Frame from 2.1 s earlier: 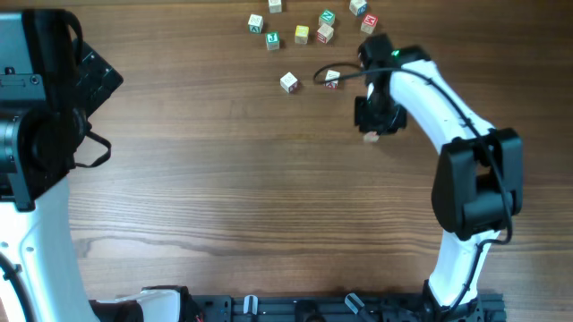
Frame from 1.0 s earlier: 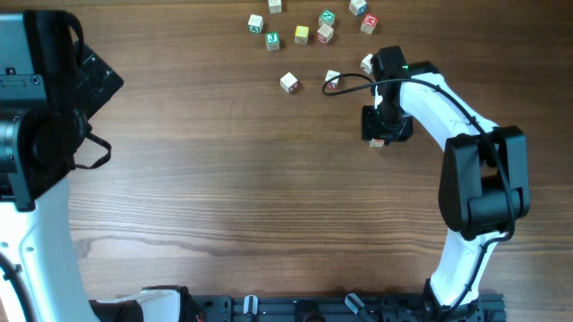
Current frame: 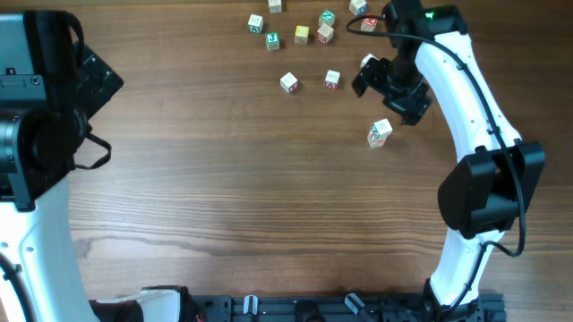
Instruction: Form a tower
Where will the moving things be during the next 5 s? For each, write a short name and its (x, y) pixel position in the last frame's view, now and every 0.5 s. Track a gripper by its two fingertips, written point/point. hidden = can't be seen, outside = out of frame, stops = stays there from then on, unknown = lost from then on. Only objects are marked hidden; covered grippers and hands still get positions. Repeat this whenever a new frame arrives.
robot's right gripper: (359, 97)/(397, 122) (411, 91)/(449, 130) (378, 107)/(404, 142) (369, 117)/(393, 150) (368, 111)/(388, 144) (366, 120)/(386, 151) (371, 128)/(384, 149) (374, 133)/(382, 143) (370, 126)/(386, 150) (371, 129)/(382, 146) (366, 124)/(388, 154)

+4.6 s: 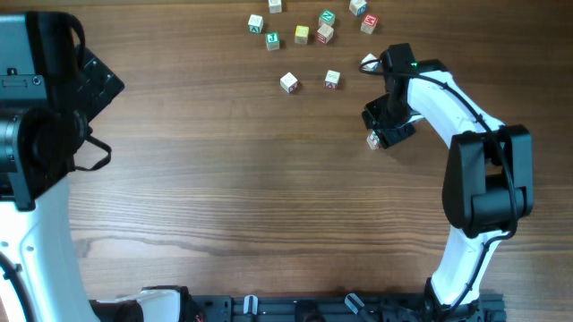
robot's right gripper: (371, 130)/(382, 145) (366, 122)/(390, 153) (369, 103)/(411, 112) (355, 131)/(392, 117) (356, 142)/(392, 128) (354, 146)/(390, 132) (358, 146)/(391, 133) (363, 147)/(386, 139) (366, 146)/(384, 140) stops

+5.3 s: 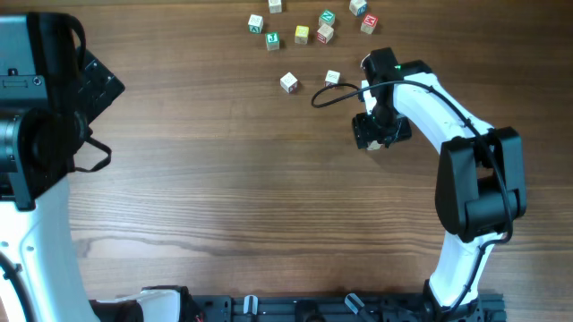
robot's left gripper: (36, 122)/(89, 75) (36, 122)/(89, 75) (36, 123)/(89, 76) (36, 123)/(89, 76) (36, 123)/(89, 76) (36, 125)/(90, 78) (36, 124)/(90, 78) (37, 124)/(91, 78) (37, 125)/(91, 78) (37, 124)/(91, 77) (1, 126)/(42, 73)
robot's right gripper: (362, 146)/(389, 141) (368, 143)/(382, 140) (369, 142)/(380, 140) (366, 142)/(383, 141) (356, 132)/(397, 129) (396, 83)/(454, 83) (425, 94)/(491, 86) (443, 154)/(497, 154) (431, 160)/(474, 166) stops

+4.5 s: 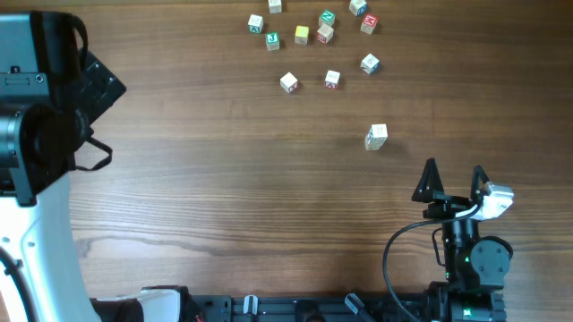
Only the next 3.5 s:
robot's left gripper: (37, 124)/(91, 77) (1, 126)/(42, 73) (112, 180)/(143, 153) (136, 179)/(177, 164) (141, 176)/(185, 165) stops

